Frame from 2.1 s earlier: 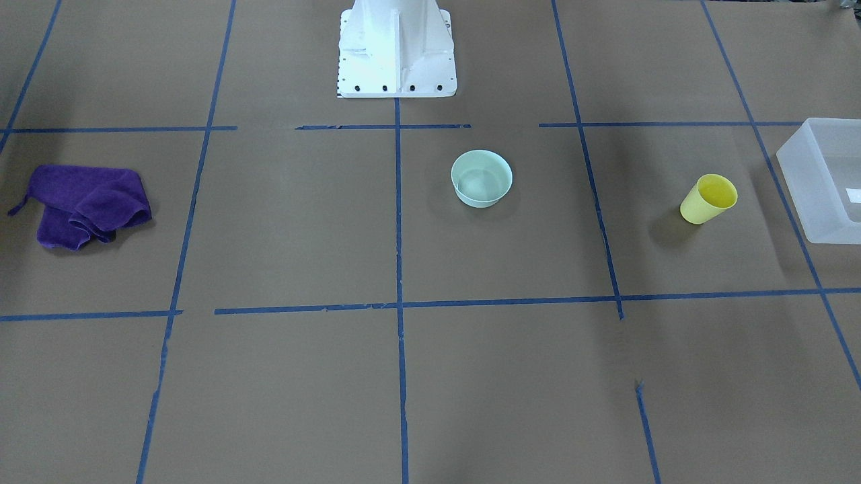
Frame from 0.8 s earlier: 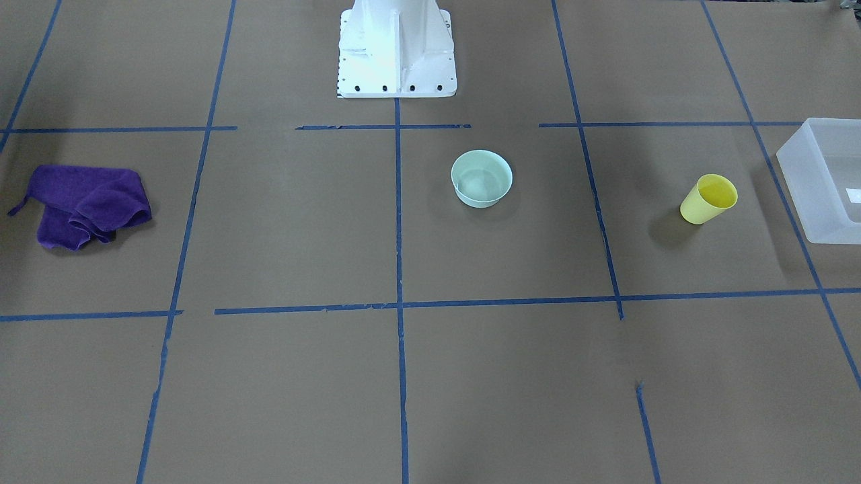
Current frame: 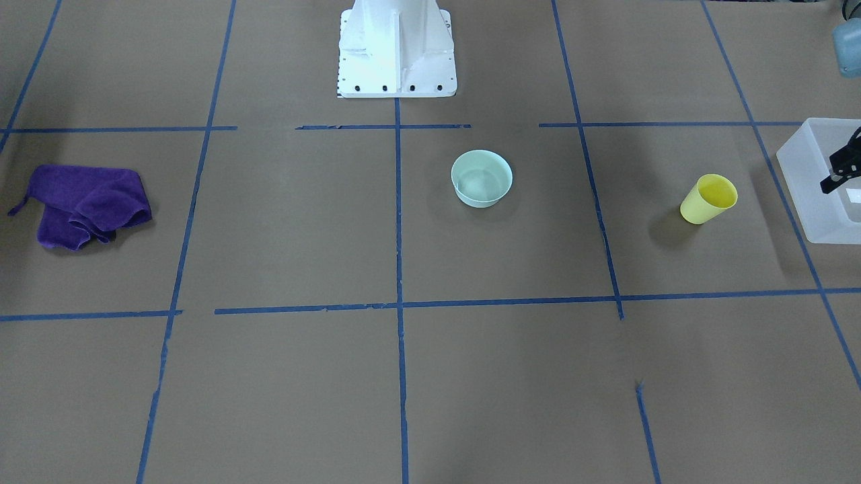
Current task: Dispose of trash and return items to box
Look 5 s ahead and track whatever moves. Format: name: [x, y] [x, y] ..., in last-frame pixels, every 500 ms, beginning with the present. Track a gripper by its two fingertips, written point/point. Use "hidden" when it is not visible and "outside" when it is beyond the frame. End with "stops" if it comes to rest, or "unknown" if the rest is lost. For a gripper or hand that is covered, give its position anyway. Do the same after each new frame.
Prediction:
yellow plastic cup: [708, 199] [708, 199] [708, 199] [708, 199] [707, 199] [705, 199] [704, 187] [711, 178] [720, 170] [758, 167] [822, 168]
robot's left gripper: outside/[823, 189] [805, 195]/[760, 189] [765, 190]/[723, 188] [759, 194]/[718, 193] [744, 198]/[713, 196] [724, 199]/[722, 199] [715, 185]/[714, 185] [725, 178]/[724, 177] [735, 169]/[734, 169] [785, 167]/[783, 167] [851, 167]/[849, 167]
robot's right gripper: outside outside outside outside outside outside outside outside [21, 216]/outside [84, 217]/[37, 219] [117, 213]/[70, 215]

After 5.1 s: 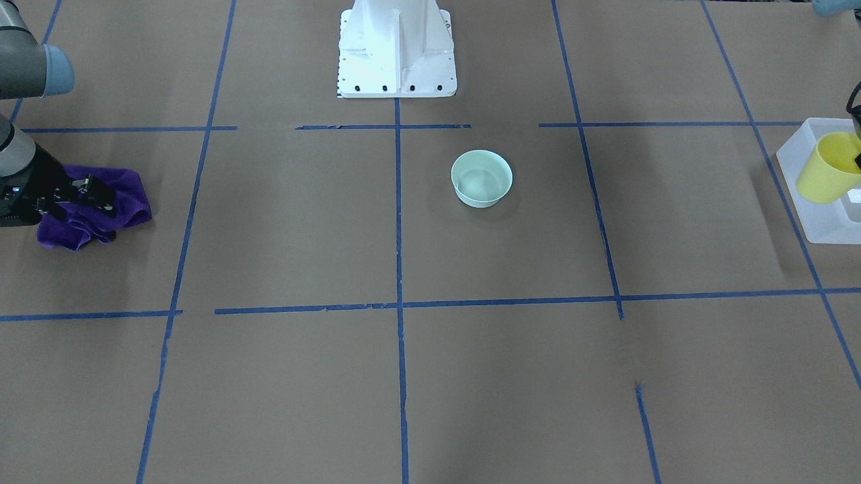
purple cloth: [87, 204] [87, 204] [87, 203] [81, 190] [75, 179] hidden hidden hidden hidden hidden hidden
robot's left gripper: [858, 167]/[857, 167] outside outside outside outside outside outside [860, 179]/[859, 179] outside/[850, 177] outside/[851, 157] outside
robot's right gripper: [119, 213]/[72, 215] [121, 215]/[85, 217] [108, 214]/[105, 214] [89, 195]/[87, 196] [51, 163]/[49, 163] outside outside outside outside outside outside

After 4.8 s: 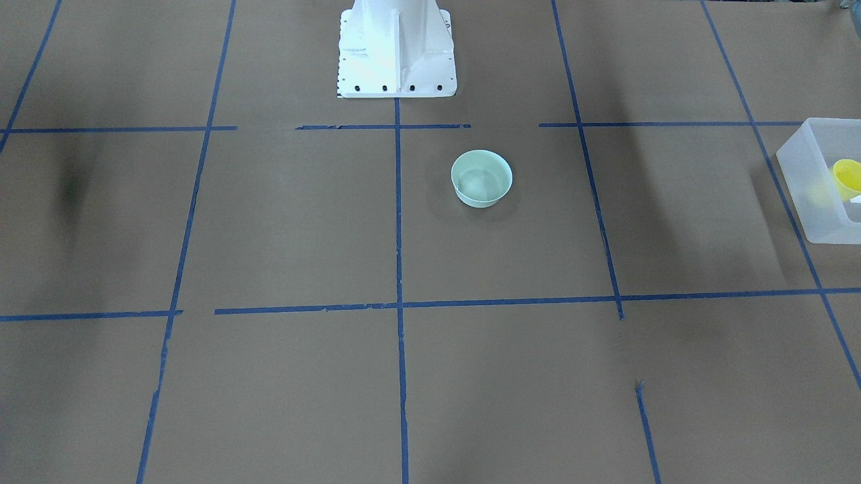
mint green bowl: [482, 179] [482, 179] [482, 179] [482, 179] [482, 179] [482, 179] [482, 179] [482, 179] [482, 178] [494, 166] [521, 157]
robot's left gripper: outside outside outside/[819, 153] [721, 160]/[676, 154] [636, 153]/[595, 147] [571, 145]/[532, 142] [534, 157]/[496, 159] [526, 165]/[490, 170] [516, 172]/[492, 175] [504, 169]/[503, 170] [537, 156]/[536, 156]

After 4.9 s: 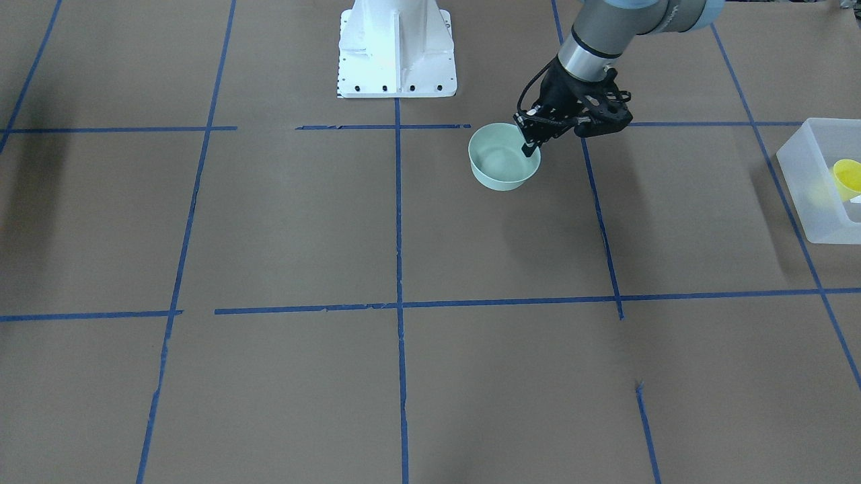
mint green bowl: [503, 156] [625, 166] [747, 177] hidden hidden hidden hidden hidden hidden hidden hidden
robot's left gripper: [527, 153]/[526, 153] [621, 178]/[620, 178] [763, 181]/[761, 181] outside outside outside outside outside outside outside outside

